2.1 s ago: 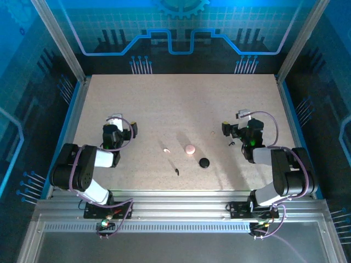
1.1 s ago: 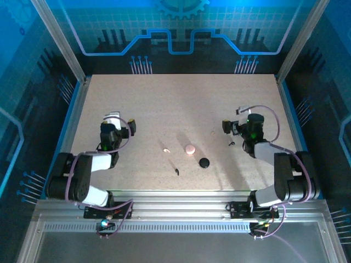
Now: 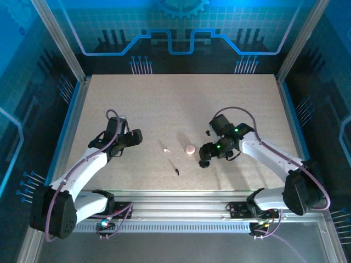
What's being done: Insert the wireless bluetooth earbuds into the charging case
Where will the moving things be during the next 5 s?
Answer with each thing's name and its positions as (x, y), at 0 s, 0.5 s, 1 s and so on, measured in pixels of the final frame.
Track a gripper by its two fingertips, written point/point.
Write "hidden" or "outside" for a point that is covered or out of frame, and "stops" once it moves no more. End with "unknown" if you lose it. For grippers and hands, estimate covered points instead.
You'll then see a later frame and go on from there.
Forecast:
black round charging case: (204, 163) (204, 163) (204, 163) (204, 162) (203, 158) (202, 155) (201, 151) (198, 147) (191, 141) (184, 136) (180, 135)
robot's left gripper: (121, 138)/(137, 135) (124, 141)/(140, 138) (124, 140)/(140, 137) (124, 138)/(140, 135) (130, 136)/(144, 134) (145, 132)/(154, 133) (164, 135)/(170, 140) (169, 138)/(175, 145) (172, 138)/(178, 147) (175, 135)/(180, 144) (176, 134)/(180, 140)
robot's right gripper: (204, 157)/(217, 155) (200, 165)/(213, 164) (199, 164)/(210, 163) (199, 163)/(208, 161) (199, 158)/(207, 158) (196, 154)/(204, 155) (196, 150)/(203, 151) (195, 144)/(202, 146) (186, 137)/(191, 139) (181, 135)/(186, 137) (176, 133)/(182, 136)

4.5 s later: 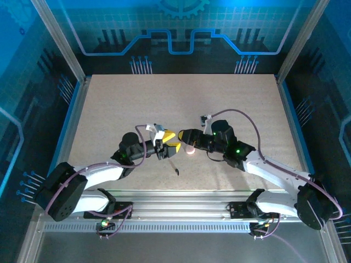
robot's left gripper: (175, 135)/(180, 144) (176, 134)/(180, 140) (176, 133)/(181, 140) (176, 133)/(181, 141) (177, 131)/(181, 139) (177, 134)/(179, 137) (177, 136)/(178, 139) (181, 140)/(181, 143) (181, 141)/(182, 143) (181, 141)/(181, 144) (180, 138)/(181, 145)
robot's right gripper: (181, 135)/(186, 137) (176, 133)/(182, 136) (174, 132)/(179, 135) (175, 132)/(180, 134) (176, 133)/(181, 135) (176, 132)/(181, 134) (185, 134)/(194, 129) (192, 145)/(195, 131) (189, 147)/(188, 135) (186, 141)/(186, 136) (189, 139)/(189, 137)

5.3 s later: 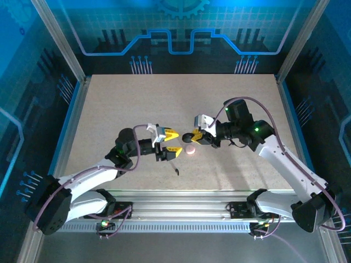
black round charging case: (188, 138) (191, 141) (192, 144) (191, 145) (189, 145) (186, 147) (184, 148) stops
robot's left gripper: (178, 135)/(182, 148) (178, 135)/(180, 150) (177, 140)/(178, 154) (176, 141)/(177, 155) (177, 141)/(178, 155) (181, 142)/(181, 156) (183, 145)/(182, 155) stops
robot's right gripper: (193, 137)/(193, 135) (197, 142)/(197, 140) (197, 143)/(197, 142) (196, 144)/(196, 142) (195, 144)/(195, 143) (191, 147)/(191, 145) (188, 146)/(188, 145) stops

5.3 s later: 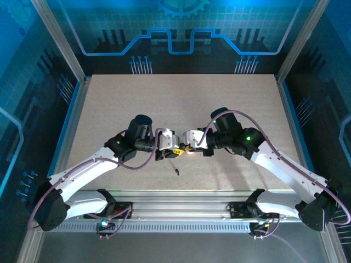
black round charging case: (183, 146) (184, 146) (184, 146) (182, 145) (173, 144) (157, 142) (148, 141) (148, 142) (148, 142) (150, 144) (155, 145)
robot's left gripper: (183, 146)/(183, 151) (183, 147)/(183, 151) (183, 146)/(183, 150) (183, 148)/(183, 152) (176, 146)/(177, 150) (155, 143)/(158, 145) (149, 142)/(152, 145) (149, 143)/(152, 145) (150, 143)/(152, 146) (150, 144)/(153, 147) (156, 148)/(158, 151)
robot's right gripper: (187, 146)/(187, 145) (186, 149)/(186, 139) (187, 145)/(188, 135) (192, 135)/(194, 125) (197, 138)/(201, 132) (188, 151)/(193, 149) (174, 166)/(180, 165) (173, 169)/(180, 168) (175, 170)/(179, 169) (176, 170)/(179, 169) (180, 164)/(182, 163)

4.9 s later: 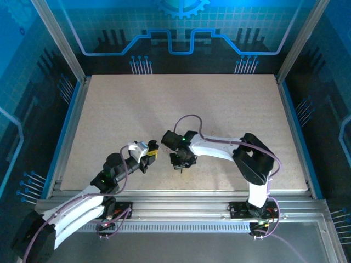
black round charging case: (153, 146) (164, 140) (175, 137) (181, 136) (182, 135) stops
robot's left gripper: (154, 147)/(156, 150) (164, 142)/(166, 144) (178, 138)/(180, 141) (183, 138)/(184, 141) (183, 137)/(185, 140) stops
robot's right gripper: (179, 167)/(182, 166) (187, 153)/(190, 153) (193, 141)/(195, 141) (190, 132)/(193, 131) (184, 131)/(187, 130) (183, 129)/(186, 128) (183, 129)/(186, 128) (183, 130)/(186, 129) (184, 131)/(187, 130) (185, 132)/(188, 131) (183, 135)/(187, 133)

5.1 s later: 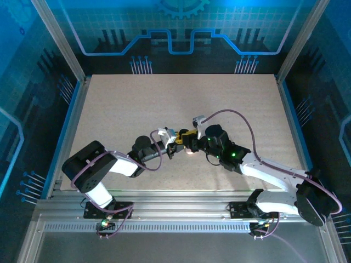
black round charging case: (184, 134) (184, 134) (184, 133) (185, 134) (185, 135) (185, 136) (185, 136) (185, 136) (185, 138) (184, 139) (183, 141)
black earbud: hidden hidden (186, 135) (186, 136) (186, 137) (186, 138) (186, 138) hidden hidden (186, 141) (184, 143)
robot's left gripper: (185, 136)/(187, 139) (185, 135)/(187, 138) (185, 135)/(187, 138) (186, 136)/(188, 139) (186, 138)/(188, 142) (186, 138)/(188, 142) (186, 138)/(188, 142) (187, 138)/(188, 142) (186, 138)/(188, 142) (185, 142)/(186, 145) (183, 143)/(184, 147)
robot's right gripper: (183, 135)/(187, 133) (185, 132)/(192, 129) (195, 133)/(202, 131) (196, 142)/(200, 135) (192, 149)/(194, 140) (189, 144)/(191, 137) (188, 144)/(188, 140) (186, 144)/(187, 139) (195, 142)/(196, 137) (204, 140)/(207, 135) (209, 133)/(213, 131)

